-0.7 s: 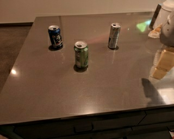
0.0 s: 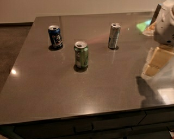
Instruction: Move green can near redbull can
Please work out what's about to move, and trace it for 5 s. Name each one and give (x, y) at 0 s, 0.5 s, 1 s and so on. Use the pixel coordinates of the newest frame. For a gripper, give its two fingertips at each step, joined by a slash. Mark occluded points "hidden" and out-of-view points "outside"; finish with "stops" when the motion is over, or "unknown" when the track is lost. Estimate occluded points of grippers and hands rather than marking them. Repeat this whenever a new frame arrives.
green soda can: (81, 55) (81, 55) (81, 55) (81, 55) (81, 55) (81, 55) (81, 55) (82, 54) (88, 52) (98, 47) (103, 45)
robot gripper: (145, 77)/(144, 33) (124, 74)/(129, 35) (103, 71)/(115, 37) (86, 68)/(104, 37) (78, 65)/(99, 35) (72, 64)/(94, 36) (69, 62)/(89, 38) (76, 56)/(85, 46) (82, 53)/(91, 44) (91, 48)/(100, 39) (97, 45)/(105, 36)

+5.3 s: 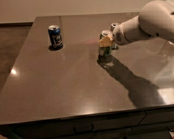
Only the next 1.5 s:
robot gripper: (100, 44)/(108, 35) (98, 46)/(112, 33) (97, 48)/(116, 31) (96, 50)/(119, 30)

